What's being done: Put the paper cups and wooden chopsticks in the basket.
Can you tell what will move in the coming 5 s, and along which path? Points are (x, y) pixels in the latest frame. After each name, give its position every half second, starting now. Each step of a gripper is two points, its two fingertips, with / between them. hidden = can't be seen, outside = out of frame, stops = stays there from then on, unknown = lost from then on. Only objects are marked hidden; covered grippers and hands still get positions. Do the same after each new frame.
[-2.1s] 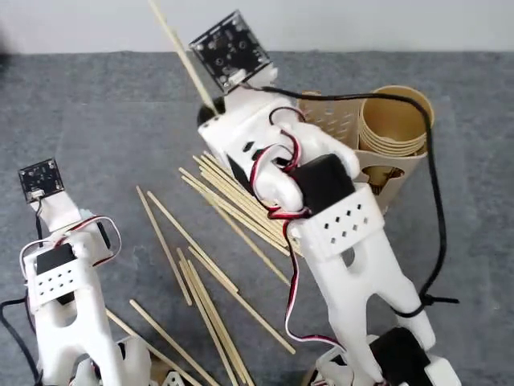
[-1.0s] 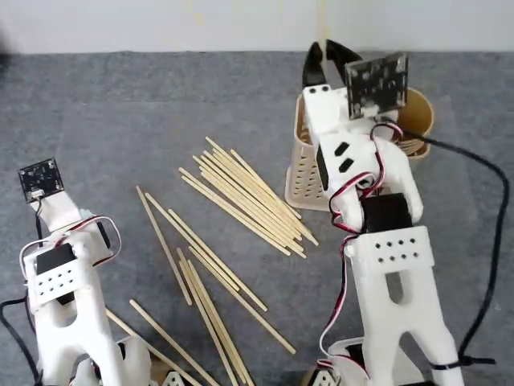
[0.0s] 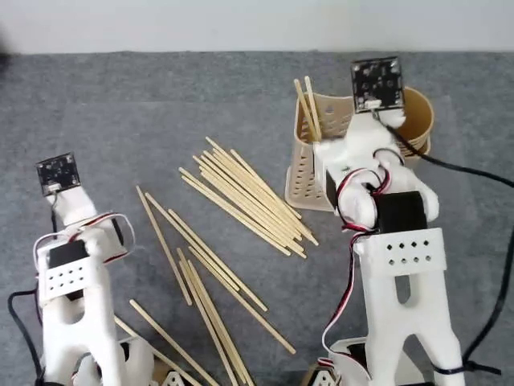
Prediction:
wooden chopstick: (217, 261) (217, 261) (217, 261) (214, 264) (208, 268) (202, 273) (210, 277) (208, 274) (206, 271) stops
wooden chopstick: (193, 241) (193, 241) (193, 241) (191, 243) (188, 247) (185, 250) (190, 247) stops
wooden chopstick: (164, 245) (164, 245) (164, 245) (158, 247) (149, 249) (140, 251) stops
wooden chopstick: (242, 300) (242, 300) (242, 300) (234, 304) (221, 312) (208, 319) (208, 319) (203, 320) (199, 321) stops
wooden chopstick: (211, 315) (211, 315) (211, 315) (208, 317) (203, 319) (198, 321) (198, 321) (193, 323) (188, 326) stops
wooden chopstick: (222, 327) (222, 327) (222, 327) (219, 328) (214, 330) (208, 332) (208, 332) (204, 334) (200, 337) stops
wooden chopstick: (210, 330) (210, 330) (210, 330) (206, 332) (198, 336) (190, 339) (190, 339) (189, 342) stops
wooden chopstick: (178, 347) (178, 347) (178, 347) (176, 348) (172, 349) (169, 351) stops
left gripper: (104, 230)/(95, 232) (122, 222)/(109, 224) (147, 215)/(125, 219) (166, 214)/(138, 219) (178, 216)/(148, 222) (190, 219)/(157, 225) (190, 211)/(154, 219) (191, 215)/(164, 221) (192, 220)/(174, 224) (190, 222)/(176, 224) (184, 221)/(171, 223)
right gripper: (331, 145)/(357, 142) (318, 211)/(342, 208) (311, 250)/(333, 247) (313, 257)/(333, 255) (317, 256)/(337, 255) (321, 256)/(341, 256) stops

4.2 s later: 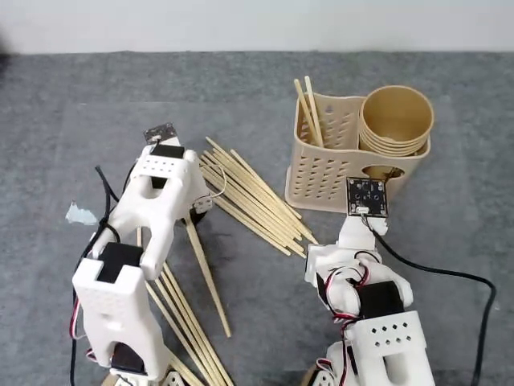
left gripper: (193, 222)/(178, 225) (187, 221)/(174, 224) (182, 221)/(170, 222) (177, 220)/(165, 221) (191, 224)/(161, 227) (198, 231)/(172, 234) (194, 227)/(183, 229) (192, 216)/(176, 220) (195, 229)/(177, 231) (196, 234)/(182, 235) (196, 231)/(184, 233)

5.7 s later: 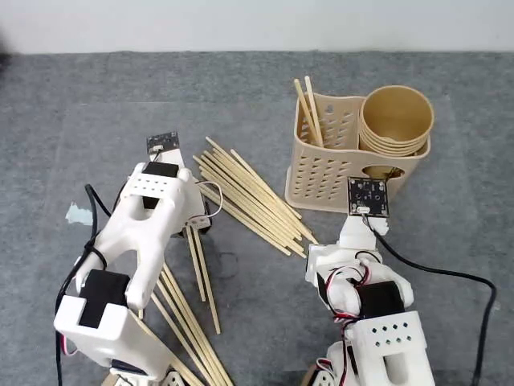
wooden chopstick: (203, 265) (212, 264) stops
wooden chopstick: (190, 238) (200, 232) (202, 232) (197, 234) (195, 234) stops
wooden chopstick: (236, 216) (237, 216) (236, 219) (236, 220) (236, 220) (236, 220) (236, 220) (234, 221) (229, 225) (231, 233) (231, 233)
wooden chopstick: (232, 207) (235, 205) (235, 205) (235, 205) (235, 205) (235, 205) (235, 205) (231, 207) (226, 212) (228, 220) (228, 220)
left gripper: (202, 231)/(178, 234) (208, 226)/(193, 229) (209, 227)/(197, 229) (205, 217)/(186, 220) (151, 219)/(130, 224) (142, 236)/(122, 244) (117, 237)/(101, 248) stops
right gripper: (321, 256)/(341, 256) (321, 256)/(341, 256) (321, 256)/(341, 256) (321, 256)/(341, 256) (291, 243)/(306, 240) (259, 236)/(275, 229) (226, 227)/(242, 216) (220, 219)/(236, 207) (221, 218)/(230, 211) stops

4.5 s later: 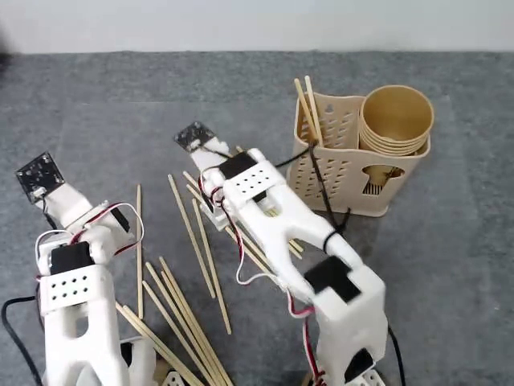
wooden chopstick: (231, 233) (231, 233) (231, 234) (221, 245) stops
wooden chopstick: (228, 220) (228, 220) (228, 220) (228, 221) (228, 223) (227, 228) (260, 136) (305, 66) (340, 54) (332, 80) (321, 111)
left gripper: (117, 237)/(101, 248) (117, 237)/(101, 248) (117, 237)/(101, 248) (117, 237)/(101, 248) (117, 237)/(101, 248) (117, 237)/(101, 248) (117, 237)/(101, 248) (117, 237)/(101, 248) (117, 237)/(101, 248) (114, 238)/(98, 248) (107, 239)/(92, 250)
right gripper: (220, 219)/(233, 209) (220, 220)/(233, 210) (220, 221)/(232, 211) (215, 228)/(230, 216) (215, 225)/(228, 214) (217, 223)/(223, 217) (257, 151)/(266, 146) (303, 80)/(314, 77) (333, 53)/(344, 52) (309, 101)/(322, 98) (258, 164)/(275, 157)

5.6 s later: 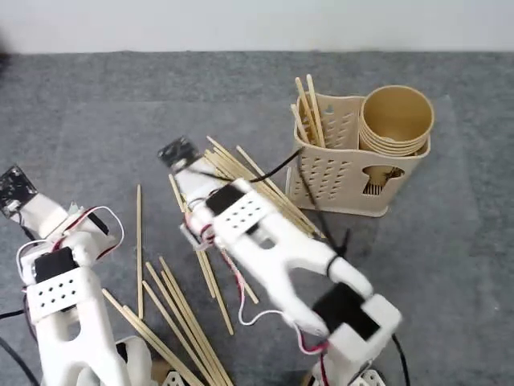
wooden chopstick: (209, 268) (212, 266) (217, 266) (228, 269) (234, 270) (234, 269) stops
wooden chopstick: (192, 236) (196, 235) (201, 233) (207, 229) (226, 201) (264, 139) (301, 77) (322, 54) (326, 66) (325, 91) (324, 116)
wooden chopstick: (219, 247) (212, 247) (207, 246) (213, 237) (231, 207) (266, 145) (301, 83) (320, 60) (323, 72) (315, 96) (308, 121)
right gripper: (198, 240)/(218, 228) (199, 246)/(214, 237) (202, 249)/(211, 242) (207, 239)/(216, 232) (225, 206)/(233, 200) (260, 138)/(270, 134) (295, 71)/(307, 68) (315, 48)/(327, 47) (314, 75)/(327, 74) (297, 131)/(312, 127) (279, 187)/(297, 181)

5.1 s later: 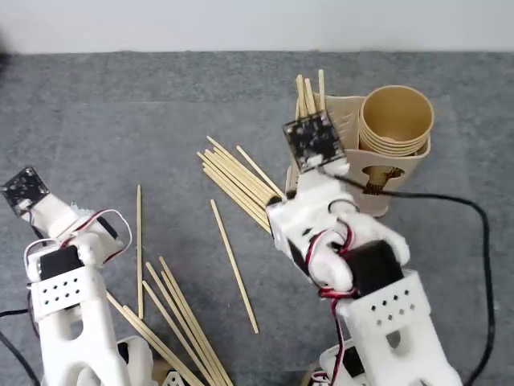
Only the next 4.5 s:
wooden chopstick: (186, 326) (186, 326) (186, 326) (186, 325) (188, 323) (189, 275) (190, 199) (191, 122) (225, 77) (281, 54)
wooden chopstick: (198, 338) (198, 338) (198, 338) (198, 337) (198, 335) (200, 333) (204, 331) (207, 329) stops
left gripper: (108, 243)/(92, 254) (145, 254)/(122, 260) (171, 266)/(141, 269) (183, 270)/(155, 272) (176, 263)/(161, 266) (169, 218)/(160, 221) (164, 148)/(156, 152) (158, 78)/(151, 83) (198, 39)/(191, 44) (267, 20)/(259, 24)
right gripper: (275, 198)/(294, 191) (277, 238)/(292, 234) (285, 233)/(300, 230) (290, 230)/(306, 228) (291, 230)/(306, 228) (289, 233)/(305, 231) (286, 239)/(301, 236) (282, 245)/(298, 241) (279, 252)/(293, 248) (275, 261)/(289, 256)

